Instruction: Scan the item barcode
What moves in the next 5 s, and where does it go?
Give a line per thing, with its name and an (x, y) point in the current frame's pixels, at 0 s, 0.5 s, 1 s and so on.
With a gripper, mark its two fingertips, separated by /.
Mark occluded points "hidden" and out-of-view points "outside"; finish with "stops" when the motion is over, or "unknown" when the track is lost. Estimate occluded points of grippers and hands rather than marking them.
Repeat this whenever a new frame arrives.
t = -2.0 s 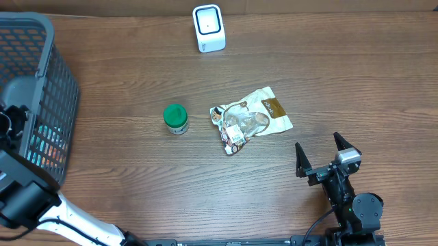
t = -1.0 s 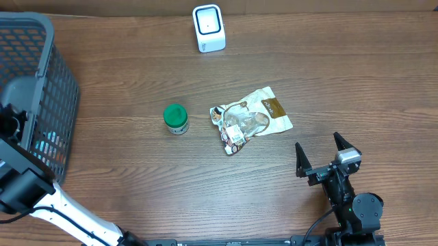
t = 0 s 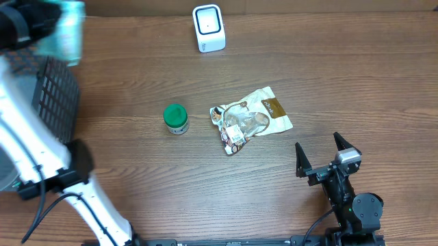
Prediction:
teal wipes packet: (62, 33) (161, 74) (222, 118) (218, 125) (212, 142) (205, 144) stops
robot's left gripper: (67, 12)/(67, 12) (206, 54)/(207, 54) (233, 109)/(234, 109) (220, 110)/(220, 110) (203, 125)/(227, 114) (184, 59)/(226, 46) (11, 78)/(48, 42) outside outside (6, 160)/(29, 132) (32, 153)/(52, 132)

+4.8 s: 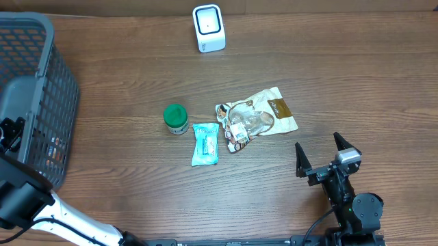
small orange pack: (55, 150) (55, 150) (55, 150) (55, 150) (32, 129) (31, 77) (119, 100) (147, 139) (154, 134) (158, 132) (158, 132)
robot's left gripper: (23, 164)/(43, 139) (42, 142)/(59, 126) (50, 150)/(62, 139) (53, 147)/(54, 147) (15, 119)/(15, 119) (20, 54)/(20, 54) (126, 94)/(126, 94) (147, 128)/(147, 128) (135, 96)/(158, 89) (9, 89)/(33, 68) outside

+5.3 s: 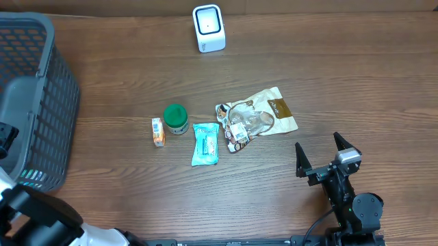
small teal tissue pack: (29, 179) hidden hidden hidden hidden (16, 85) (73, 94) (155, 113) (181, 145) (181, 152) (181, 152)
robot's left gripper: outside/(11, 143) (22, 179)/(33, 163) (26, 184)/(35, 171) (33, 178)/(33, 178) (9, 141)/(9, 141) outside (83, 105)/(83, 105) (161, 114)/(161, 114) (177, 139)/(177, 139) (166, 135)/(184, 132) (68, 95)/(110, 81)

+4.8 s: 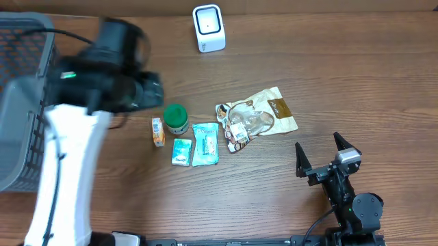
robot's left gripper: (122, 100)/(152, 93) (16, 100)/(65, 82) outside/(48, 86) stops
robot's right gripper: (298, 144)/(334, 134) (298, 144)/(334, 134) (298, 144)/(334, 134) (296, 145)/(331, 134) (303, 145)/(338, 129) (287, 125)/(316, 119) (257, 71)/(287, 69) (239, 100)/(258, 89) (214, 121)/(232, 100) (219, 112)/(242, 92) (242, 96)/(268, 88)

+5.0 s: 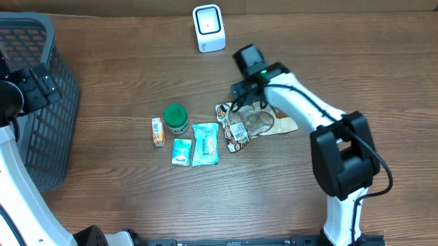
beige and brown snack pouch: (255, 118) (258, 127) (261, 136) (261, 144) (258, 149) (255, 154) (252, 156) (246, 160) (241, 163) (243, 147) (243, 128)
teal wipes packet: (205, 144) (205, 144) (205, 144) (205, 144) (204, 145) (203, 145) (201, 146) (198, 149) (194, 151) stops
small teal tissue pack: (181, 152) (181, 152) (181, 152) (181, 152) (181, 152) (181, 152) (180, 154) (177, 157) (174, 159) stops
robot's right gripper: (242, 96)/(268, 88) (254, 90)/(272, 88) (266, 103)/(282, 102) (273, 132)/(298, 132) (265, 125)/(284, 125) (273, 125)/(286, 126) (263, 136)/(275, 136) (241, 155)/(245, 154) (248, 159)/(248, 159) (252, 130)/(252, 130) (247, 128)/(247, 128)

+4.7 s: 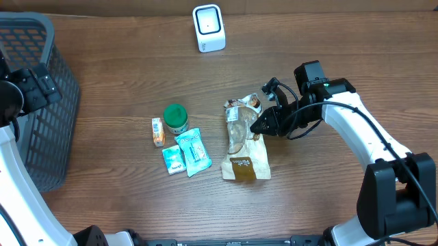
beige and brown snack pouch: (245, 139) (242, 121) (239, 102) (240, 74) (239, 39) (234, 23) (234, 21) (237, 28) (247, 38) (286, 63) (324, 97)
robot's right gripper: (252, 130)/(252, 130) (245, 121)/(245, 121) (253, 91)/(253, 91) (241, 81)/(241, 81) (240, 42)/(240, 42) (239, 16)/(239, 16) (237, 26)/(237, 26) (236, 26)/(236, 26) (248, 33)/(248, 33) (304, 65)/(304, 65) (344, 98)/(344, 98)

